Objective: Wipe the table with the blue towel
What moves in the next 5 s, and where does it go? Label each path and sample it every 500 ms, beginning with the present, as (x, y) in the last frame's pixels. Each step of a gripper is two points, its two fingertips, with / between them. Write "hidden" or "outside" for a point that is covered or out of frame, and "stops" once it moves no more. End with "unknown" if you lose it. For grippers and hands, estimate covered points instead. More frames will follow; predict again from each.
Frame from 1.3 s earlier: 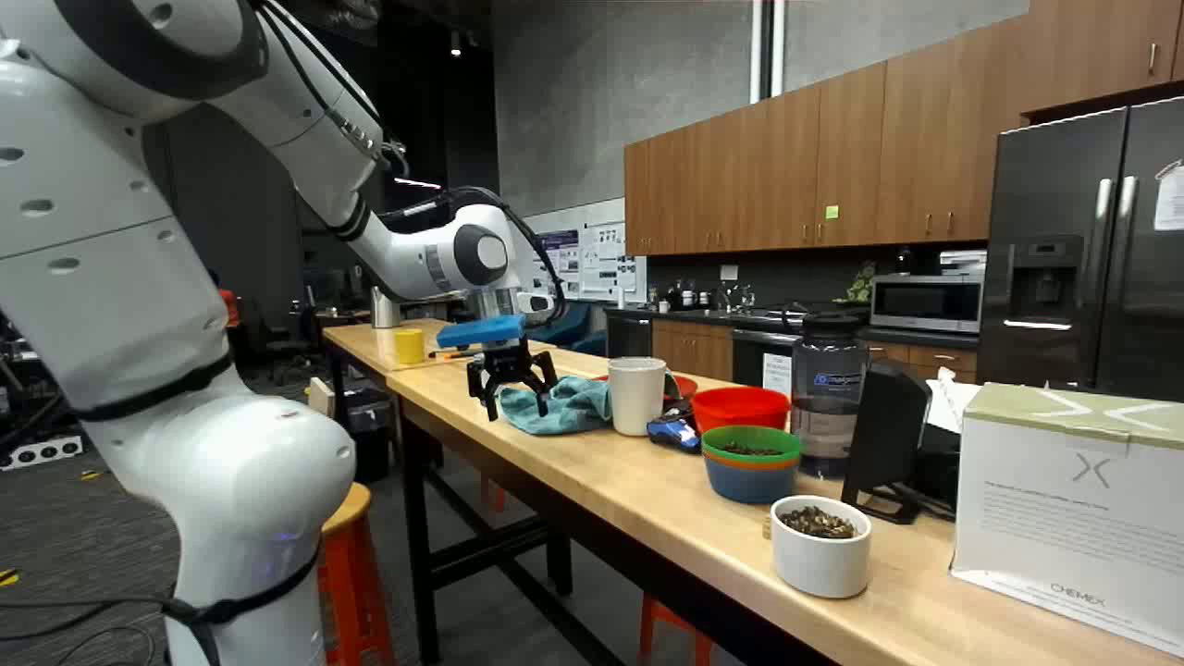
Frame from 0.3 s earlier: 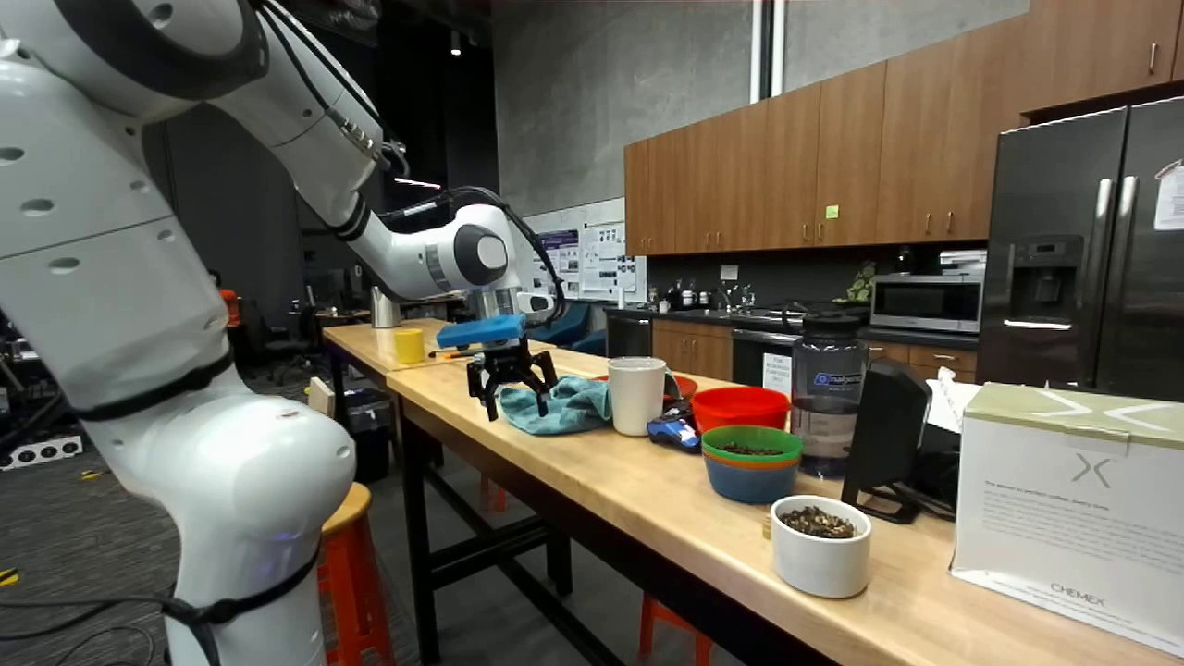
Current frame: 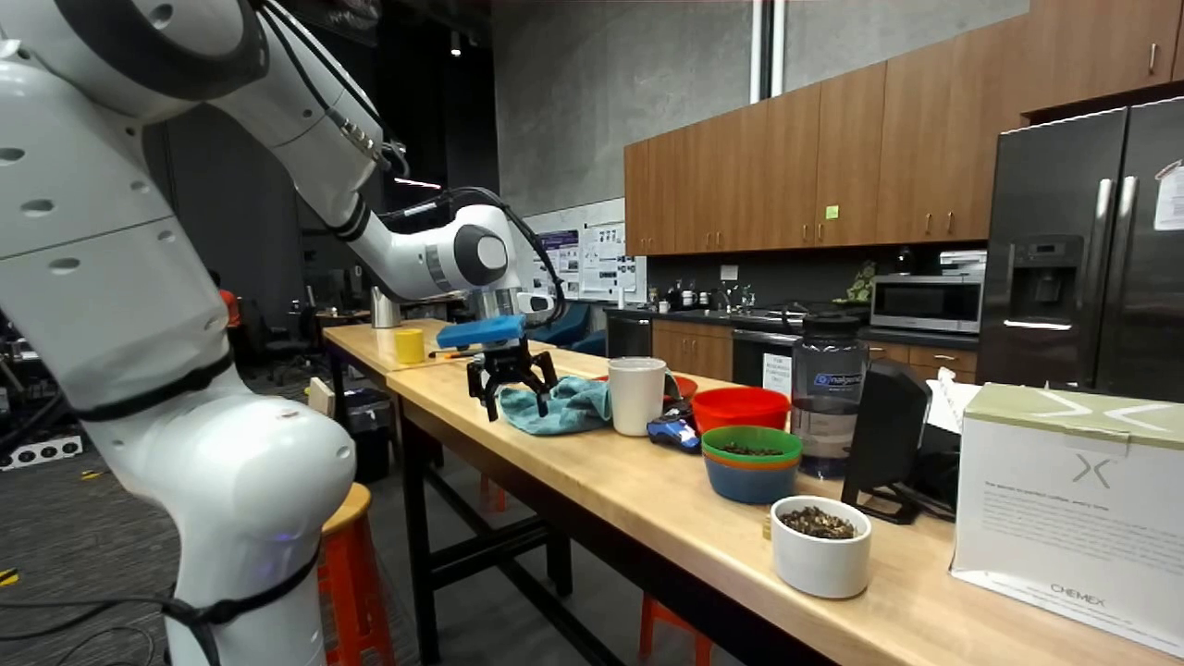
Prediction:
gripper: (543, 417)/(497, 421) (543, 417)/(497, 421) (543, 417)/(497, 421) (543, 417)/(497, 421) (545, 420)/(502, 424) (561, 415)/(519, 420) (567, 414)/(526, 418) (564, 409)/(524, 414) (543, 410)/(503, 411) (534, 409)/(493, 411) (528, 408)/(505, 409)

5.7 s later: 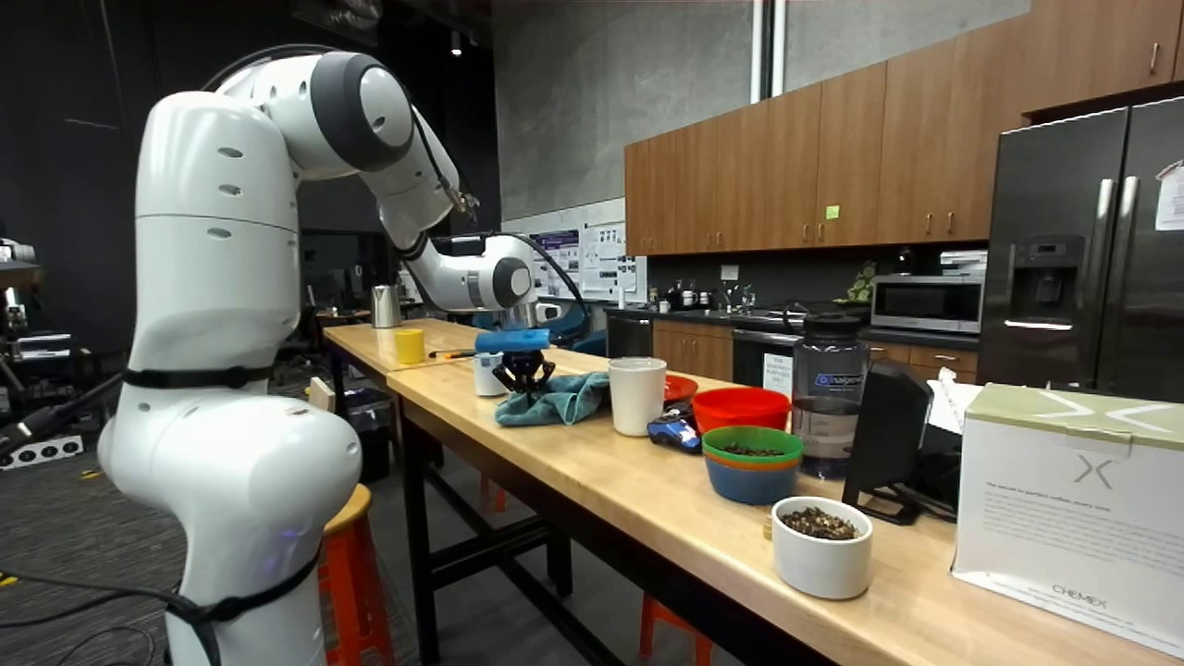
blue towel: (555, 400) (565, 401) (575, 397) (575, 397) (571, 397) (563, 399) (553, 397) (544, 395) (534, 393) stops
gripper: (531, 408)/(529, 408) (565, 406)/(563, 406) (584, 389)/(582, 389) (597, 349)/(595, 349) (571, 363)/(569, 363) (530, 404)/(528, 404) (513, 404)/(511, 404) (504, 398)/(502, 398) (494, 395)/(492, 395) stops

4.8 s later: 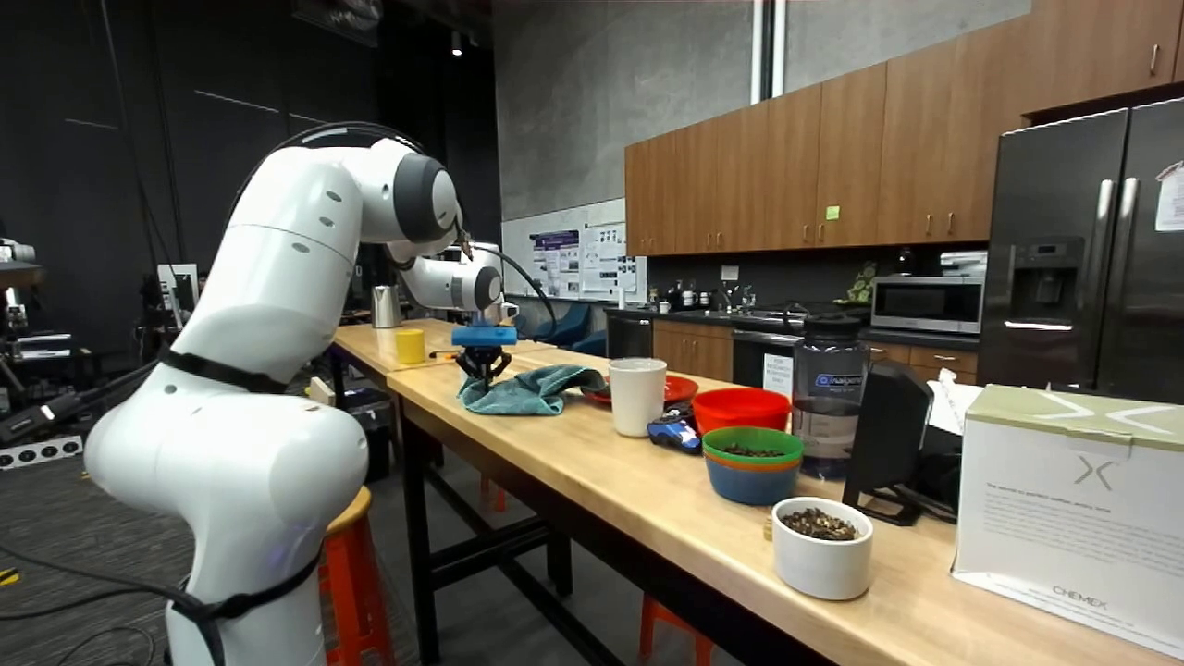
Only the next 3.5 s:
gripper: (487, 391)/(485, 391) (508, 393)/(495, 393) (532, 397)/(504, 398) (532, 398)/(504, 398) (535, 394)/(500, 395) (542, 385)/(504, 386) (549, 361)/(512, 365) (555, 340)/(519, 346)

